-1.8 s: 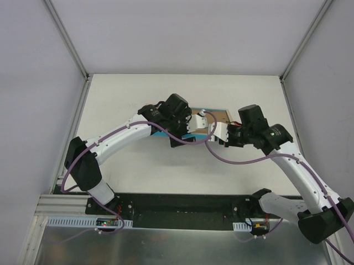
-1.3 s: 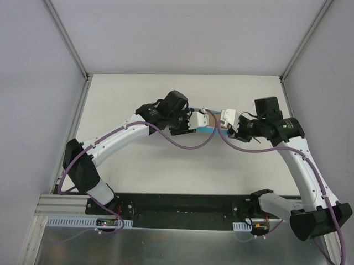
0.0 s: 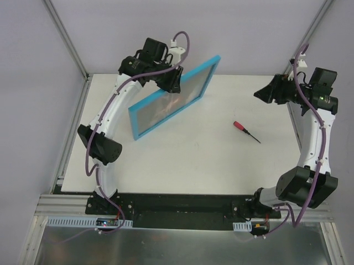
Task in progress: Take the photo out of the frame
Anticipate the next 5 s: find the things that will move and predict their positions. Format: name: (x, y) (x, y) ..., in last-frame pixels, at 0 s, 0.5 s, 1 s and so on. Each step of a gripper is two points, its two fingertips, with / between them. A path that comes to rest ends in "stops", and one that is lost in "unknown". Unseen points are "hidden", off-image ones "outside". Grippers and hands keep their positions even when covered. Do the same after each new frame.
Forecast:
blue picture frame: (172, 100) (147, 94) (139, 109) (133, 114) (128, 119) (125, 122) (128, 119) (153, 105) (209, 110) (239, 124) (248, 128)
sunset landscape photo: (172, 101) (147, 94) (139, 109) (136, 117) (132, 126) (131, 129) stops
robot's left gripper: (176, 89)/(180, 91) (140, 73)/(143, 72) (117, 98)/(118, 96) (108, 114)/(110, 112) (99, 124)/(102, 122) (96, 128)/(99, 126) (96, 127)/(99, 126) (121, 107)/(125, 106) (182, 107)/(185, 107) (209, 127)/(213, 127) (219, 134)/(223, 133)
robot's right gripper: (255, 94)/(265, 93) (245, 101)/(253, 102) (219, 104)/(225, 106) (182, 112)/(188, 113) (162, 121)/(169, 122) (155, 119)/(161, 122) (155, 121)/(158, 122) (184, 105)/(186, 106) (242, 115)/(245, 116) (269, 134)/(272, 135) (276, 137)/(280, 137)

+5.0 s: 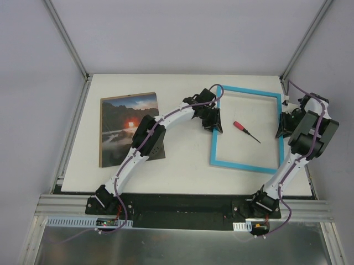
sunset landscape photo: (131, 129) (131, 129) (131, 129) (131, 129) (131, 129) (131, 129) (131, 129) (131, 129) (130, 130) (130, 129) (141, 120)
robot's left gripper: (219, 134)/(223, 133) (222, 141)/(230, 140) (216, 137)/(227, 137) (201, 133)/(213, 134) (146, 104)/(162, 107) (98, 129)/(115, 128) (97, 136)/(113, 135) (101, 140)/(116, 138) (101, 140)/(116, 138) (101, 140)/(117, 138) (95, 127)/(111, 125)
robot's right gripper: (276, 137)/(280, 137) (278, 130)/(281, 130) (276, 130)/(280, 130) (272, 128)/(281, 129) (211, 97)/(220, 94) (165, 118)/(172, 117) (159, 123)/(166, 124) (155, 125)/(161, 127) (154, 125)/(159, 128) (151, 126)/(152, 126) (160, 119)/(160, 119)

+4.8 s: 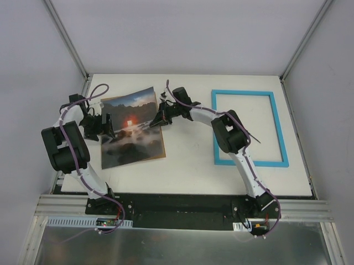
sunset landscape photo: (130, 128) (162, 104) (184, 91) (186, 94) (189, 94) (192, 91) (192, 93) (191, 98) (190, 103) (190, 107) (184, 103)
robot's left gripper: (99, 139)/(114, 136) (110, 113)/(122, 110) (149, 105)/(153, 99) (149, 89)/(149, 81) (152, 91)/(149, 81) (149, 91)/(145, 79) (176, 98)/(174, 86) (175, 103)/(173, 92) (175, 106)/(174, 96) (176, 108)/(175, 98) (168, 100)/(166, 91)
robot's right gripper: (151, 125)/(151, 125) (201, 90)/(201, 90) (209, 92)/(209, 92) (213, 95)/(213, 95) (214, 94)/(214, 94) (219, 89)/(219, 89) (214, 92)/(214, 92) (204, 98)/(203, 99) (202, 93)/(200, 101) (204, 91)/(202, 104) (206, 91)/(203, 105)

